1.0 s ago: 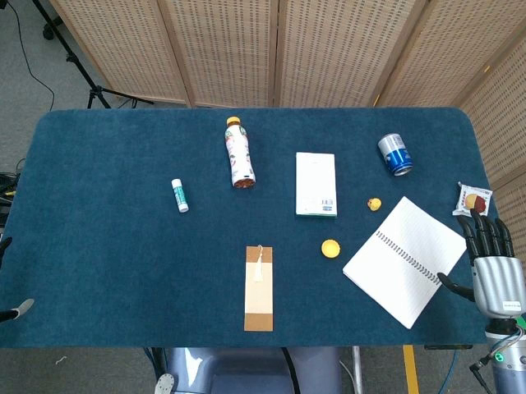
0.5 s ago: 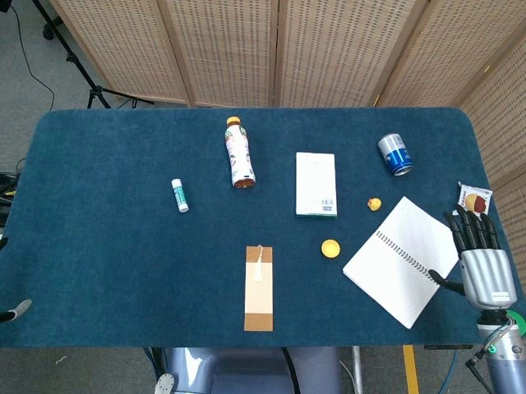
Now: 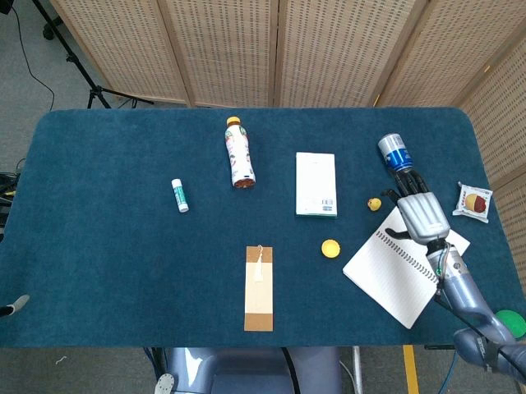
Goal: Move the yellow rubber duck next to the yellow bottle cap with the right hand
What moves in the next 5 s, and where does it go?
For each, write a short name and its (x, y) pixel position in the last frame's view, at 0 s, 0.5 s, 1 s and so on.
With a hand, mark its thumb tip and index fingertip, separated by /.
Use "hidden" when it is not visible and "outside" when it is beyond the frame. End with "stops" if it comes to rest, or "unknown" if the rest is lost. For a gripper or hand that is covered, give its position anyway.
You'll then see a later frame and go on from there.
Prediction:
yellow rubber duck: (374, 204) (374, 204) (374, 204) (374, 204) (374, 204) (371, 202) (350, 226) (331, 246) stops
left robot hand: (28, 297)/(2, 236) (33, 294)/(9, 235) (34, 293)/(11, 233) (34, 292)/(11, 233) (34, 292)/(11, 233) (36, 293)/(13, 234) (36, 295)/(15, 235) stops
right robot hand: (386, 230)/(384, 193) (386, 220)/(383, 186) (382, 214)/(379, 186) (377, 212)/(376, 190) (375, 211)/(375, 194) (373, 211)/(370, 194) (355, 236)/(347, 218) (336, 255)/(324, 237) stops

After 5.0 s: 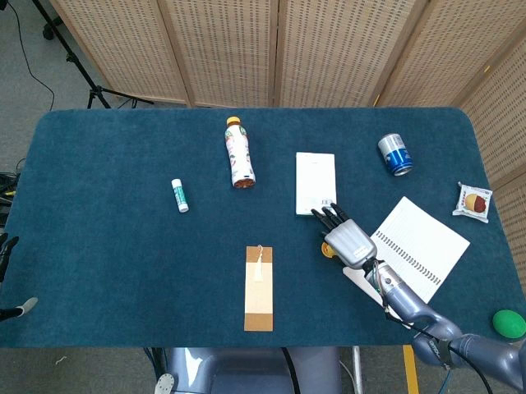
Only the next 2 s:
right robot hand: (334, 257)/(324, 236) (334, 256)/(322, 236) (335, 256)/(320, 235) (338, 260)/(320, 233) (385, 259)/(381, 208)

